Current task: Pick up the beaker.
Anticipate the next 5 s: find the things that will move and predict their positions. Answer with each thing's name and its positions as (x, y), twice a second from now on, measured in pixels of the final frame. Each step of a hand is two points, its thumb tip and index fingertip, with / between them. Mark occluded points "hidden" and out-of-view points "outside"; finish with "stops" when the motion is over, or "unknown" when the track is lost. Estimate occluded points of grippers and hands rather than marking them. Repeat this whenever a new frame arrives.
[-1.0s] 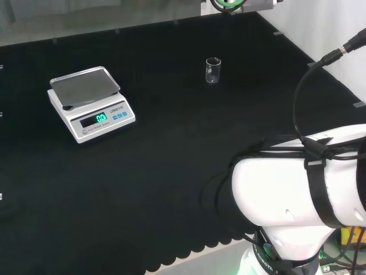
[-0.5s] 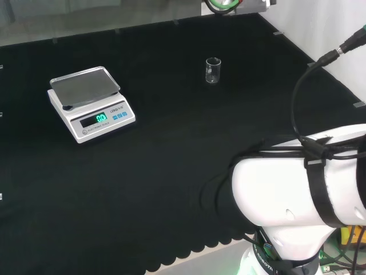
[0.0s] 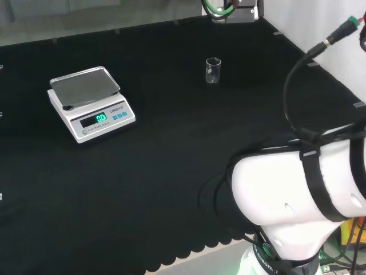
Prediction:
white robot hand: outside outside outside (192, 9)/(216, 5) (198, 20)/(220, 14) (196, 34)/(217, 28) (197, 45)/(218, 40) (200, 56)/(220, 50) (200, 63)/(221, 58) (199, 65)/(220, 60) (201, 77)/(221, 69)

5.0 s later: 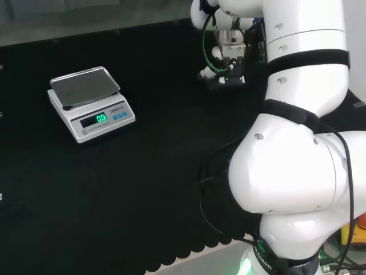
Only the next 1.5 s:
small clear glass beaker: (214, 77) (215, 56) (215, 34) (216, 13)
white robot hand: (201, 77)/(221, 69) (200, 55)/(222, 48) (199, 33)/(224, 27) (198, 11)/(225, 6)

